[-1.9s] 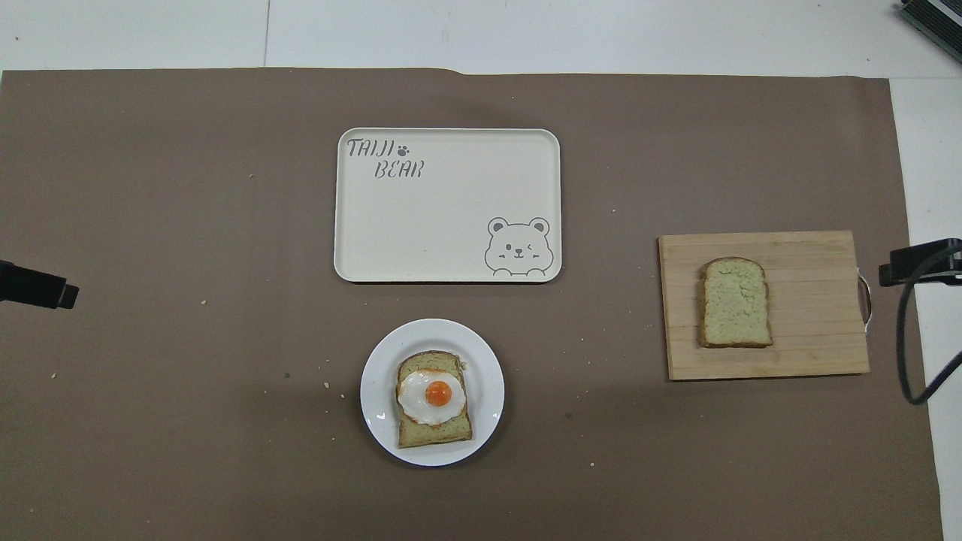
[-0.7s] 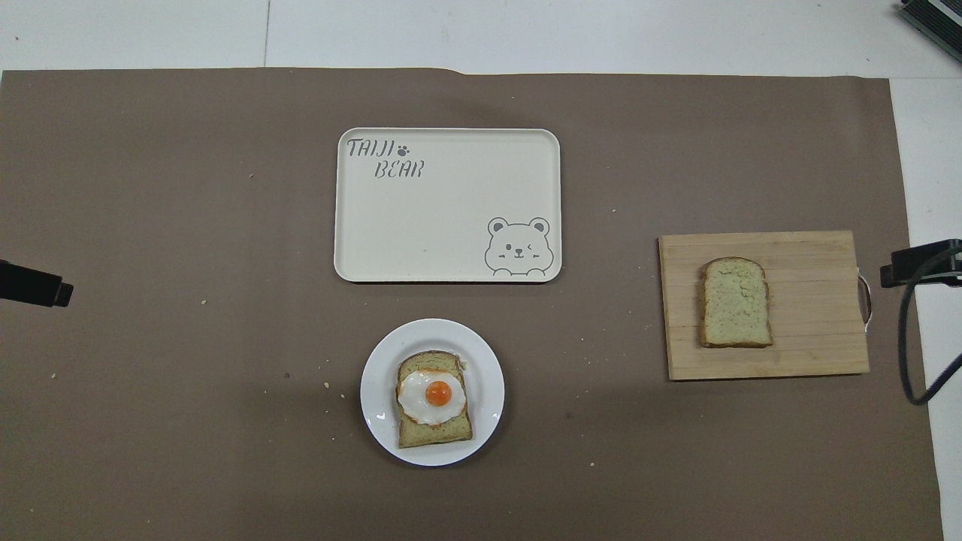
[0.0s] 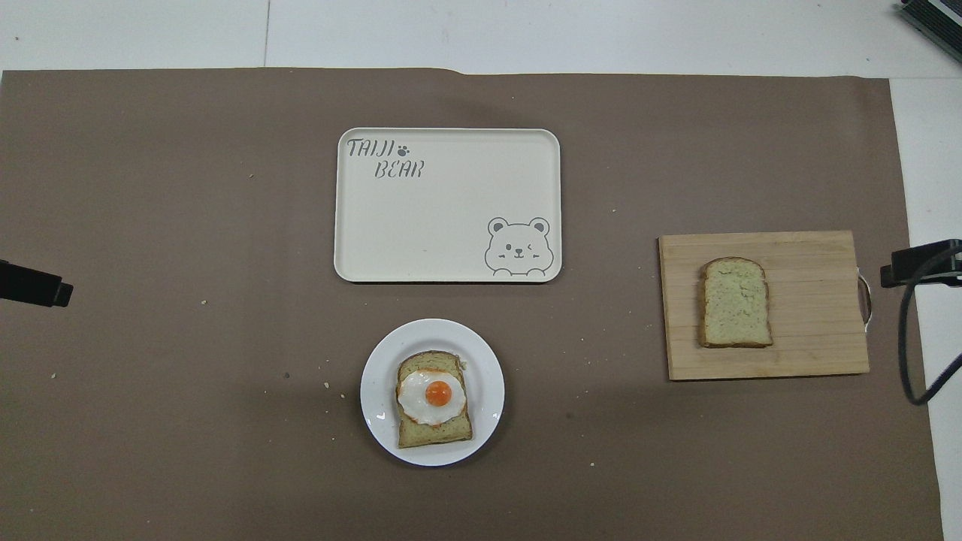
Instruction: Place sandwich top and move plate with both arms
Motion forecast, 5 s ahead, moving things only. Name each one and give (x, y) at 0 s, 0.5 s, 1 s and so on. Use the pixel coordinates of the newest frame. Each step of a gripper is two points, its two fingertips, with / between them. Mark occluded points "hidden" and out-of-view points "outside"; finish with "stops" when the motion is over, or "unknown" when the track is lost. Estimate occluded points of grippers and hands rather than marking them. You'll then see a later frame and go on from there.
robot's right gripper: outside/(889, 276) outside/(893, 277) outside/(898, 277) outside/(897, 277) outside/(899, 279) outside/(891, 279) (951, 288)/(871, 285) (874, 275)/(807, 274) (823, 274)/(764, 272) (790, 278)/(737, 278) (778, 285)/(730, 285)

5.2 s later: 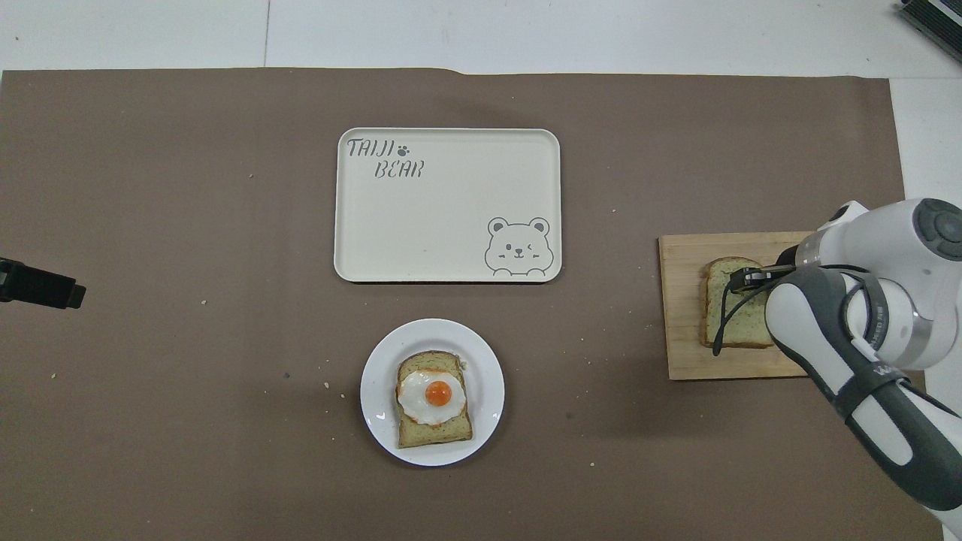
plain bread slice: (740, 302) (736, 302) (733, 294) (724, 284) (624, 310) (543, 348) (469, 384) (434, 395) (428, 390) stops
robot's right gripper: (767, 284)/(733, 285) (759, 283)/(746, 283) (754, 272)/(749, 272) (755, 262)/(751, 263) (652, 288)/(647, 288) (574, 323)/(569, 323) (492, 363)/(487, 363) (468, 376)/(463, 376) (455, 373)/(449, 373) (495, 360)/(448, 362) (550, 311)/(494, 316)

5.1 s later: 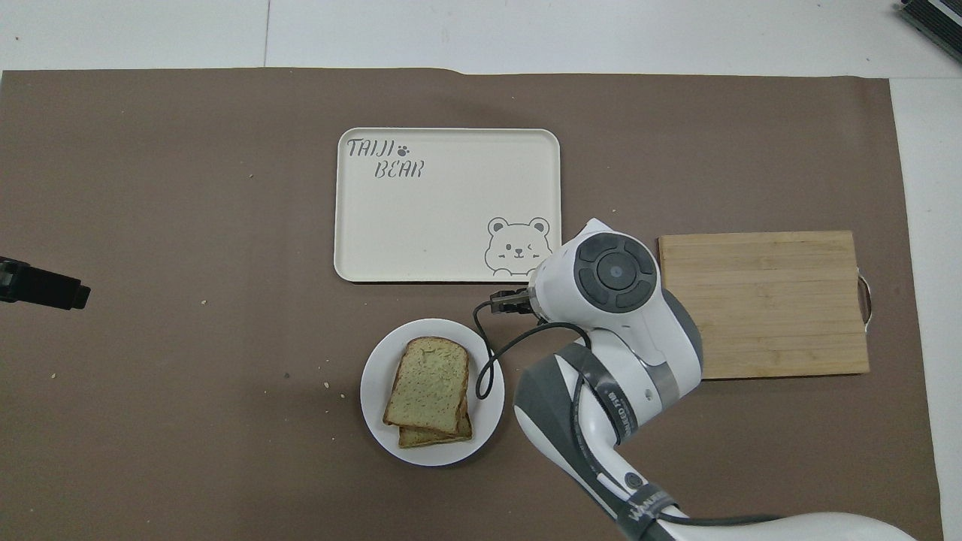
robot's left gripper: (72, 298)/outside (81, 299)/outside (112, 302)/(28, 278) (168, 307)/(103, 291) (263, 314)/(218, 311) (317, 329)/(280, 333) (351, 348)/(319, 352) (362, 365)/(335, 367) (375, 385)/(360, 385) (376, 387)/(373, 387) (372, 379)/(370, 379)
robot's right gripper: (564, 300)/(508, 305) (633, 249)/(575, 249) (689, 221)/(626, 214) (746, 221)/(675, 210) (822, 239)/(745, 218) (904, 257)/(823, 237) outside/(890, 267) outside/(894, 273) (960, 272)/(874, 274) (957, 270)/(871, 272) (946, 269)/(861, 272)

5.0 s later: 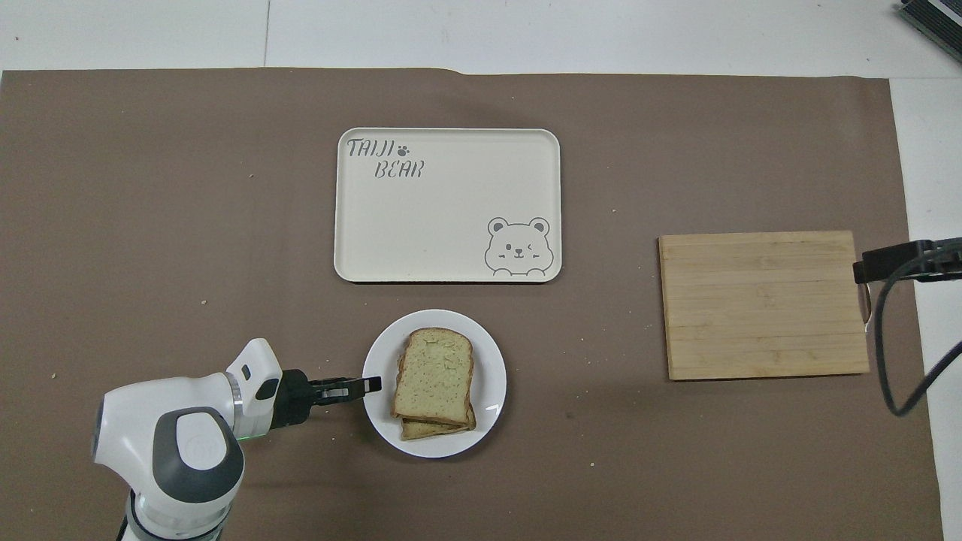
plain bread slice: (434, 376) (406, 311) (408, 229) (422, 198) (437, 193) stops
round white plate: (434, 383) (407, 320) (411, 241) (422, 210) (439, 202) stops
bread slice with fried egg: (436, 391) (411, 329) (417, 249) (428, 216) (443, 211) stops
robot's left gripper: (374, 382)/(372, 382) (343, 328)/(341, 328) (346, 250)/(345, 251) (361, 216)/(359, 217) (390, 207)/(379, 214) (369, 185)/(336, 203) (311, 220)/(266, 225) (158, 234)/(89, 222) (21, 254)/outside outside outside

